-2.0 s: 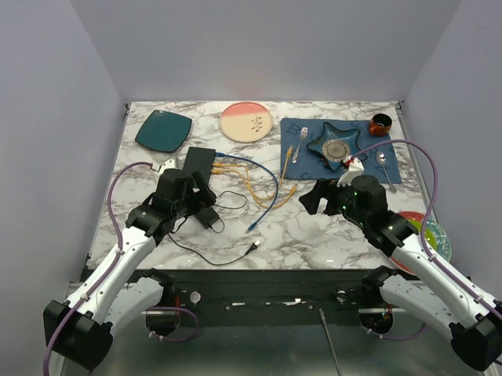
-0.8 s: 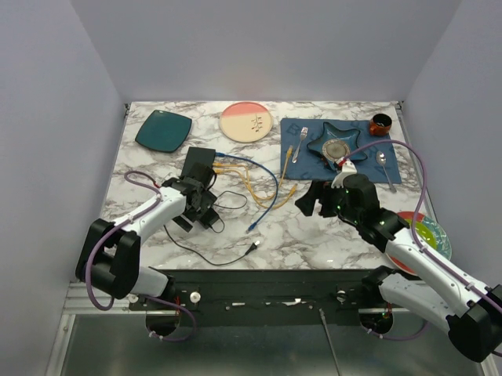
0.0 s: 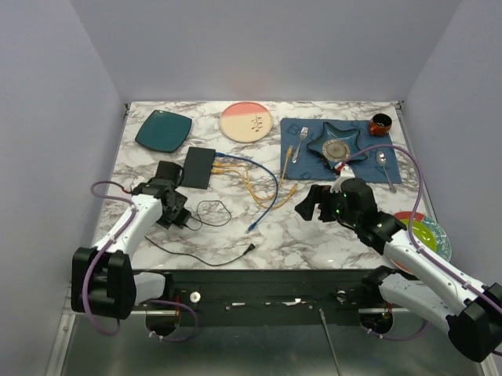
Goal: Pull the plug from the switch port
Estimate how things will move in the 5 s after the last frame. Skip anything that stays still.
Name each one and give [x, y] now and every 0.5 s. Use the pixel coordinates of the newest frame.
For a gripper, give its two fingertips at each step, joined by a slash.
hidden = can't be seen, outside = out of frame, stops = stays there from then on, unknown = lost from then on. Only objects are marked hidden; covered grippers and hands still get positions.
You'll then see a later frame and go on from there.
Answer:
black network switch: [198, 168] [198, 168] [198, 168] [198, 168] [201, 170] [218, 179] [235, 188] [242, 193] stops
black power adapter with cord: [175, 215] [141, 217] [144, 210] stops
blue ethernet cable: [257, 184] [257, 184] [257, 184] [257, 184] [261, 185] [279, 191] [297, 196] [306, 199] stops
yellow ethernet cable: [258, 177] [258, 177] [258, 177] [258, 177] [261, 178] [278, 184] [295, 190] [302, 193] stops
yellow ethernet cable: [256, 186] [256, 186] [256, 186] [256, 186] [259, 188] [276, 194] [292, 201] [300, 204] stops
robot's left gripper: [170, 221]/[179, 207] [140, 226]/[146, 212] [133, 210]/[144, 189] [163, 178]/[174, 165] [180, 162]/[192, 150] [189, 163]/[200, 151] [219, 174]/[234, 166] [214, 197]/[233, 190] [226, 227]/[243, 221] [235, 228]/[251, 222] [246, 217]/[260, 209]
robot's right gripper: [296, 207]/[318, 206] [295, 208]/[316, 207] [295, 210]/[316, 209] [295, 209]/[316, 208] [292, 204]/[313, 204] [290, 205]/[311, 205] [293, 203]/[314, 202] [293, 206]/[314, 206] [276, 168]/[276, 168] [266, 165]/[266, 165] [268, 172]/[268, 172]

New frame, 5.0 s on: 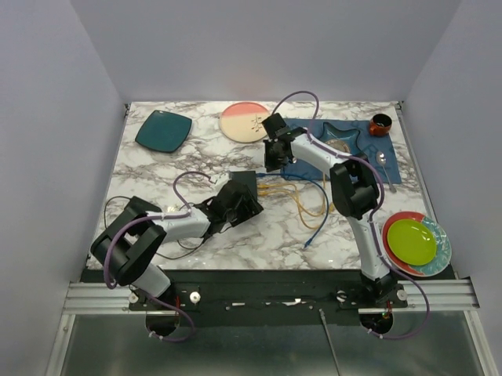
black network switch: [243, 192] [252, 184] [248, 187] stops
blue ethernet cable: [307, 199] [290, 239] [231, 259] stops
yellow ethernet cable: [302, 193] [296, 213] [268, 227] [263, 223] [257, 218] stops
yellow ethernet cable: [300, 204] [299, 232] [234, 250] [224, 250] stops
robot's left gripper: [246, 217]/[260, 209] [239, 209]/[252, 198] [226, 194]/[240, 183] [210, 187]/[227, 174] [207, 202]/[225, 190] [207, 201]/[224, 190] [207, 199]/[226, 189] [203, 203]/[224, 194] stops
robot's right gripper: [268, 172]/[268, 172] [281, 192]/[281, 192] [266, 216]/[266, 216] [266, 193]/[276, 193] [262, 181]/[285, 180] [274, 181]/[295, 179] [279, 189]/[300, 185] [284, 193]/[305, 188] [285, 194]/[305, 189] [287, 198]/[307, 193] [285, 200]/[306, 195]

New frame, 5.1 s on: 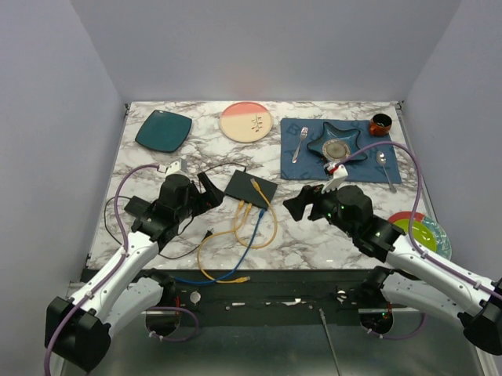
robot's left gripper: [202, 202]/[222, 193] [201, 203]/[221, 194] [206, 205]/[226, 196] [211, 209]/[228, 199] [218, 209]/[234, 200] [230, 205]/[241, 199] [237, 206]/[246, 199] [239, 205]/[246, 200] [241, 205]/[246, 198] stops
robot's right gripper: [285, 201]/[305, 195] [279, 195]/[300, 190] [257, 180]/[277, 177] [261, 174]/[269, 175] [268, 176]/[273, 177] [262, 182]/[262, 182] [255, 187]/[255, 187] stops

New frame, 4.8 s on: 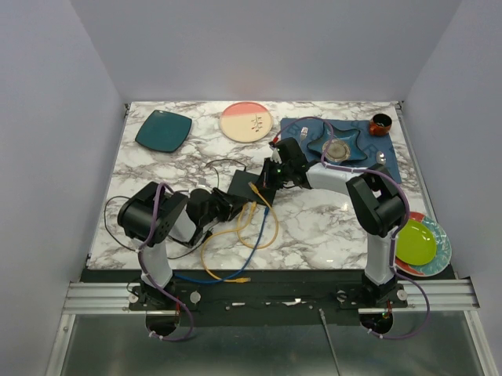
yellow ethernet cable: [257, 218] [257, 217] [256, 217] [256, 217] [256, 218] [253, 219] [252, 220] [246, 220] [243, 221] [230, 210] [203, 188]
robot's left gripper: [244, 204]/[246, 199] [242, 202]/[247, 195] [241, 201]/[245, 197] [242, 200]/[245, 195] [244, 197]/[244, 196] [243, 197]/[244, 197] [242, 199]/[243, 199] [234, 204]/[234, 204] [210, 189]/[210, 189] [185, 161]/[185, 161] [194, 144]/[194, 144]
robot's right gripper: [254, 190]/[254, 190] [253, 189]/[253, 189] [253, 189]/[253, 189] [252, 190]/[252, 190] [252, 191]/[252, 191] [252, 203]/[252, 203] [251, 197]/[251, 197] [252, 195]/[254, 196] [268, 190]/[283, 190] [261, 197]/[274, 195] [239, 193]/[252, 186]

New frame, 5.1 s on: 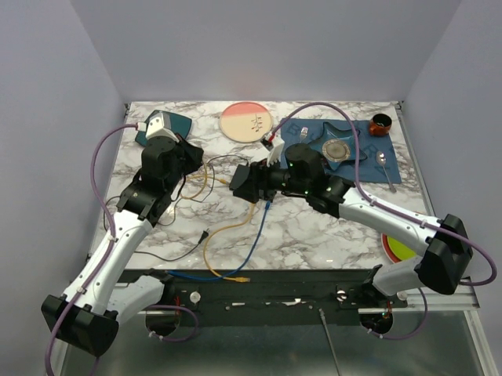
yellow ethernet cable: [200, 185] [215, 189] [223, 187] [276, 164] [345, 208] [358, 228] [339, 242] [331, 261] [328, 271] stops
robot's left gripper: [200, 149]/[200, 149] [217, 153]/[217, 153] [209, 162]/[216, 159] [186, 175]/[203, 164] [187, 186]/[203, 175] [194, 196]/[210, 185] [212, 191]/[224, 183] [235, 200]/[248, 194] [234, 199]/[248, 193] [228, 206]/[241, 199] [229, 215]/[242, 209]
robot's right gripper: [234, 193]/[247, 186] [218, 188]/[231, 179] [215, 181]/[215, 181] [280, 140]/[280, 140] [331, 178]/[331, 178] [318, 187]/[343, 194] [271, 176]/[282, 177] [262, 179]/[262, 179] [263, 178]/[283, 177] [301, 230]/[326, 228] [318, 277]/[334, 274]

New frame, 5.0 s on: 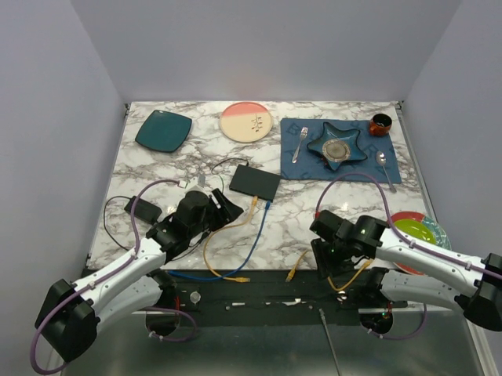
yellow ethernet cable: [328, 271] [336, 222] [356, 215] stops
robot's left gripper: [229, 216]/[242, 209] [230, 216]/[242, 209] [229, 216]/[242, 209] [229, 216]/[241, 210] [228, 216]/[242, 209] [234, 201]/[246, 194] [244, 203]/[254, 196] [251, 200]/[257, 195] stops
robot's right gripper: [320, 277]/[332, 275] [331, 222]/[331, 222] [340, 203]/[365, 207] [309, 185]/[331, 188] [268, 183]/[268, 183] [261, 177]/[261, 177] [261, 183]/[261, 183] stops

